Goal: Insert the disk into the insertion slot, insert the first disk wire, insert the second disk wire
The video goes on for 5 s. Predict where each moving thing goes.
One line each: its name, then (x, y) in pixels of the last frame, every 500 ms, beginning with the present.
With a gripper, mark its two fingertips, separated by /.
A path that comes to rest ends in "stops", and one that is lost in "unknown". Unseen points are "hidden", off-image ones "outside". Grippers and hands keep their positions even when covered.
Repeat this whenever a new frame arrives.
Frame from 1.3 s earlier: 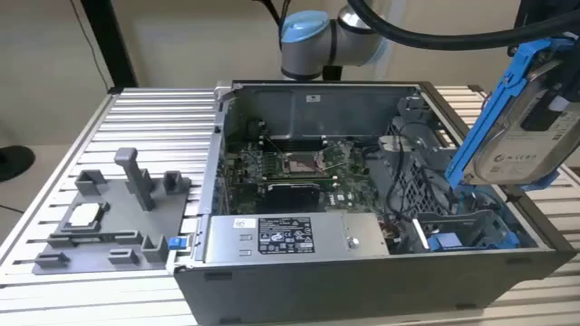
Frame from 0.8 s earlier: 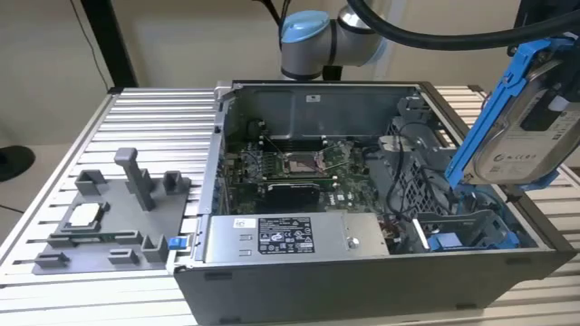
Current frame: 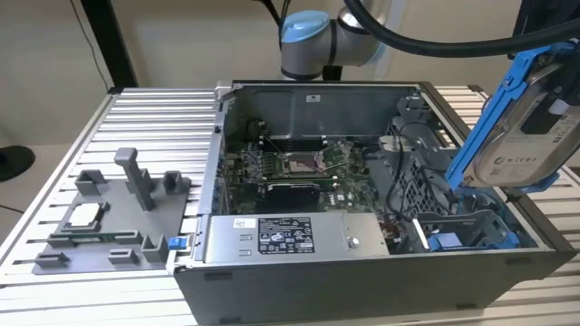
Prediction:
hard disk in blue caddy: (530, 120) (527, 126) (523, 132) (520, 137) (515, 144) (508, 152) (505, 158) (501, 163) (498, 168) (495, 173) (492, 177)
gripper: (523, 122)/(523, 122) (519, 127)/(519, 127) (515, 133)/(515, 133) (510, 140)/(510, 140) (505, 147)/(505, 147) (501, 153)/(501, 153) (497, 158)/(497, 158) (493, 163)/(493, 163) (490, 168)/(490, 168) (486, 172)/(486, 172) (483, 176)/(483, 176)

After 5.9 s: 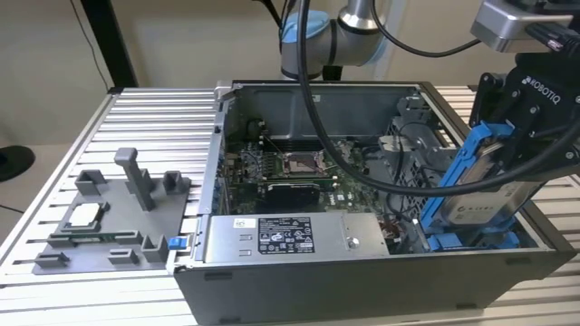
hard disk in blue caddy: (490, 181) (490, 182) (489, 182) (488, 184) (486, 188) (482, 193) (478, 198) (475, 203) (472, 206) (471, 209) (470, 211)
gripper: (480, 179)/(480, 179) (481, 179)/(481, 179) (479, 180)/(479, 180) (477, 180)/(477, 180) (476, 183)/(476, 183) (472, 188)/(472, 188) (468, 193)/(468, 193) (465, 198)/(465, 198) (463, 200)/(463, 200) stops

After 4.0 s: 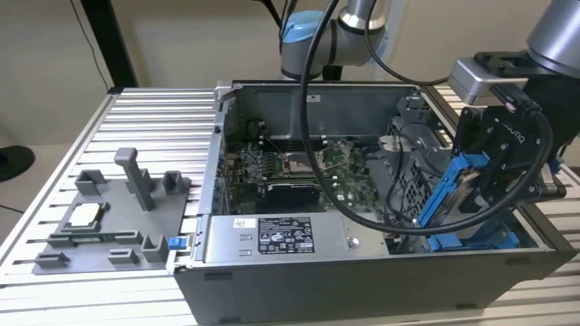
hard disk in blue caddy: (472, 206) (471, 209) (470, 211) (469, 213) (468, 215) (457, 233) (449, 245) stops
gripper: (463, 200)/(463, 200) (463, 200)/(463, 200) (462, 202)/(462, 202) (461, 203)/(461, 203) (460, 204)/(460, 204) (449, 173)/(484, 227) (451, 170)/(486, 225) (457, 160)/(495, 214) (458, 156)/(498, 210) (459, 156)/(502, 211) (461, 156)/(506, 210)

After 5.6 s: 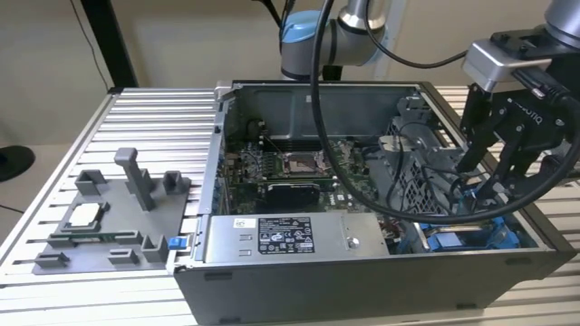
gripper: (460, 151)/(502, 205) (459, 151)/(502, 205) (457, 150)/(501, 204) (455, 147)/(498, 202) (457, 149)/(500, 204) (464, 163)/(488, 194) (470, 179)/(470, 179) (470, 180)/(470, 180) (471, 181)/(471, 181) (476, 185)/(476, 185) (479, 191)/(479, 191)

